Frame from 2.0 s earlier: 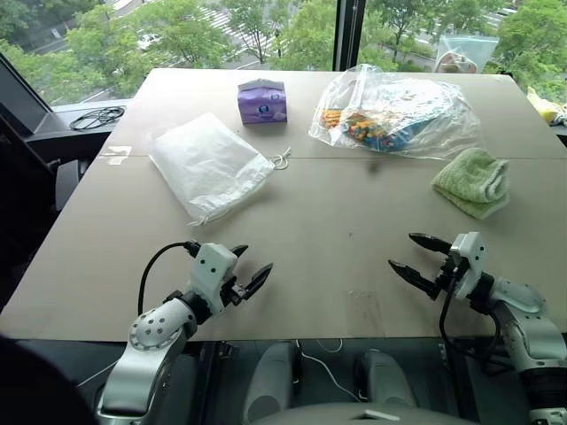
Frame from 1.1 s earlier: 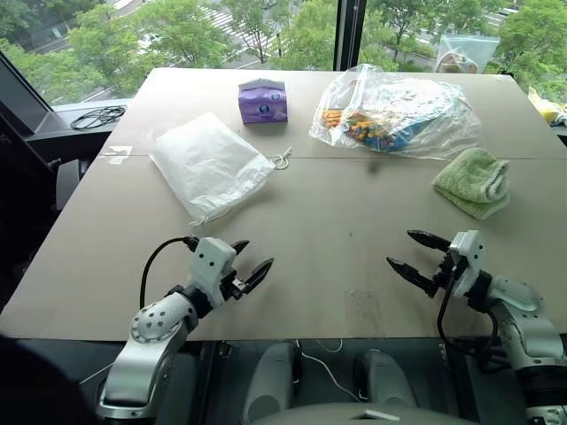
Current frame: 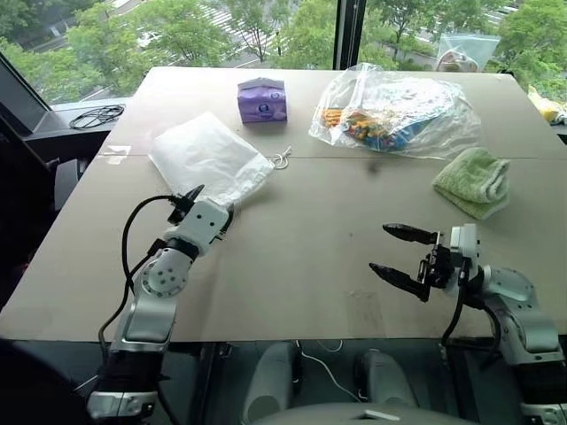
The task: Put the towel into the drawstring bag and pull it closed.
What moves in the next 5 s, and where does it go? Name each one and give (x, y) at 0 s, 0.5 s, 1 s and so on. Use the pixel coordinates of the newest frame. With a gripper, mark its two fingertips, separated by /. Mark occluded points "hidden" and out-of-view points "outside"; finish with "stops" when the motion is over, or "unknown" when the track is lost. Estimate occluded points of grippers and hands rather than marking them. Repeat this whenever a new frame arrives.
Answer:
white drawstring bag: (210, 166) (210, 164) (209, 159) (206, 151) (208, 146) (217, 147) (217, 148) (218, 150) (223, 151) (238, 151) (258, 151)
green towel: (473, 182) (473, 182) (473, 182) (473, 182) (473, 182) (473, 182) (474, 182) (474, 182) (439, 179) (354, 176) (300, 182)
left gripper: (204, 185)/(233, 204) (201, 187)/(229, 205) (201, 186)/(220, 197) (195, 165)/(200, 168) (188, 135)/(193, 138) (199, 140)/(203, 142) (200, 141)/(205, 144) (202, 143)/(206, 145) (215, 144)/(219, 146) (234, 142)/(239, 142) (255, 143)/(259, 142)
right gripper: (369, 264)/(383, 226) (371, 264)/(384, 228) (371, 262)/(386, 225) (372, 258)/(387, 221) (394, 231)/(417, 199) (432, 197)/(461, 173) (446, 189)/(466, 173) (460, 181)/(470, 173) (436, 179)/(441, 174) (362, 185)/(366, 179) (310, 191)/(314, 186)

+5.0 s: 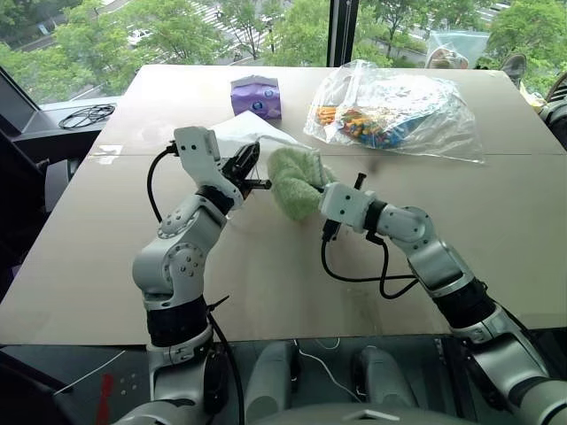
white drawstring bag: (258, 151) (237, 146) (217, 140) (230, 103) (261, 125) (308, 152) (296, 154) stops
green towel: (300, 182) (286, 189) (282, 182) (291, 154) (306, 159) (316, 163) (310, 166) stops
left gripper: (255, 143)/(259, 142) (264, 150)/(268, 149) (291, 164)/(295, 164) (295, 177)/(299, 178) (310, 184)/(315, 185) (306, 184)/(309, 184) (303, 145)/(307, 145) (298, 145)/(301, 145) stops
right gripper: (310, 191)/(314, 186) (291, 196)/(294, 190) (285, 185)/(288, 180) (293, 160)/(296, 156) (309, 162)/(312, 158) (322, 169)/(325, 164) (298, 166)/(301, 159) (330, 194)/(346, 189) (343, 221)/(362, 203) (352, 199)/(366, 190) (356, 196)/(360, 193)

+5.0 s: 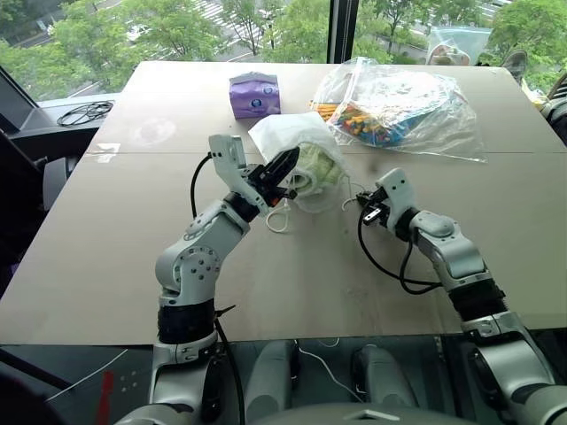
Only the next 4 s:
white drawstring bag: (299, 158) (297, 155) (297, 156) (297, 157) (297, 157) (300, 136) (307, 131) (304, 141) (306, 143)
green towel: (313, 166) (309, 172) (308, 174) (307, 174) (307, 174) (306, 149) (309, 139) (307, 145) (308, 153)
left gripper: (296, 147)/(299, 147) (283, 149)/(306, 150) (240, 190)/(265, 196) (254, 205)/(278, 216) (268, 203)/(274, 207) (223, 175)/(229, 177) (174, 150)/(178, 151) (157, 151)/(162, 151) (197, 169)/(221, 170)
right gripper: (356, 196)/(360, 193) (370, 184)/(374, 181) (372, 180)/(375, 177) (369, 181)/(372, 178) (369, 181)/(373, 178) (416, 143)/(420, 141) (462, 127)/(466, 124) (474, 129)/(478, 127) (390, 154)/(408, 149)

